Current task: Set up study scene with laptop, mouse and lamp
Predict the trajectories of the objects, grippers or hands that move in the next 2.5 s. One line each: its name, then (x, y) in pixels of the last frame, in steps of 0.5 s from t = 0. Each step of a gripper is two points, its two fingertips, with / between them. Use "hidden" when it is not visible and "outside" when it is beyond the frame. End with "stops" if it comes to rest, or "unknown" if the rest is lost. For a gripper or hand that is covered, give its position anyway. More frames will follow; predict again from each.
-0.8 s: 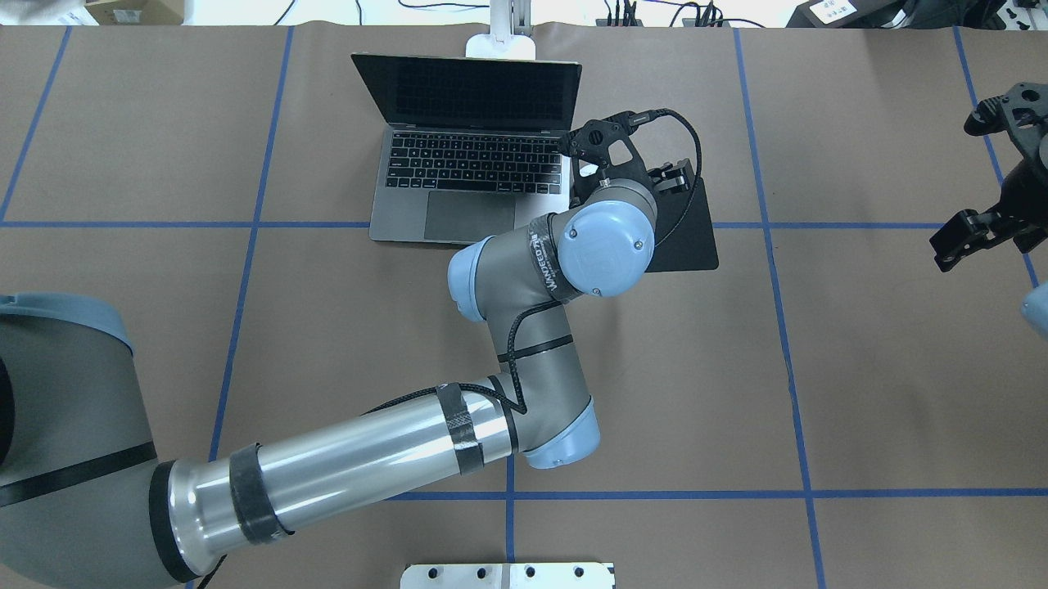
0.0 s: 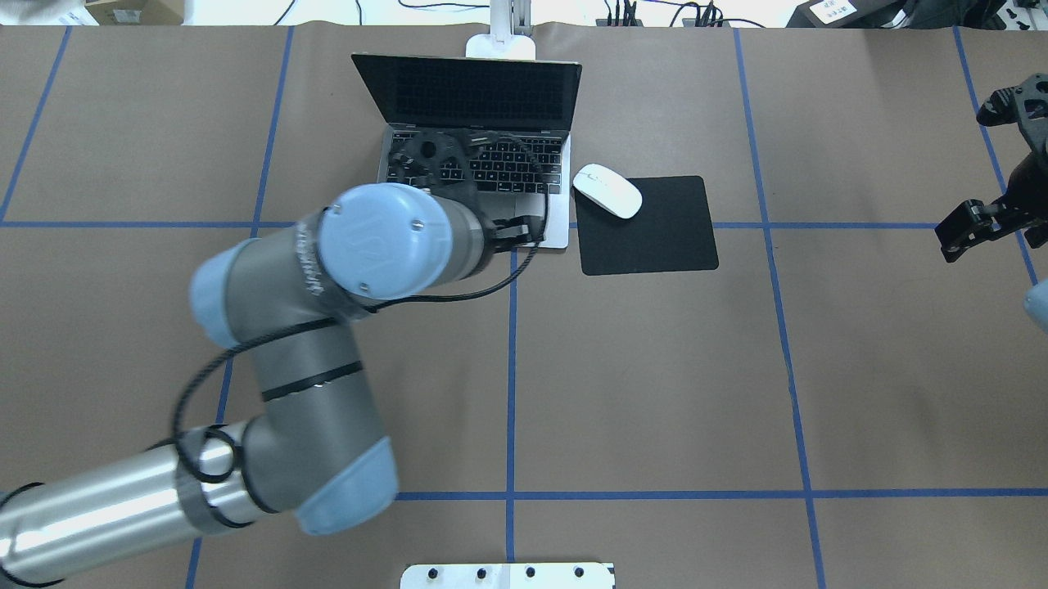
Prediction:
robot's left gripper: (453, 244)/(521, 232) (282, 237)/(351, 233) (142, 218)/(213, 222) (2, 193)/(74, 203) outside outside
robot's right gripper: (953, 256)/(1031, 243) (950, 255)/(1029, 244) (966, 249)/(1037, 234) outside outside outside

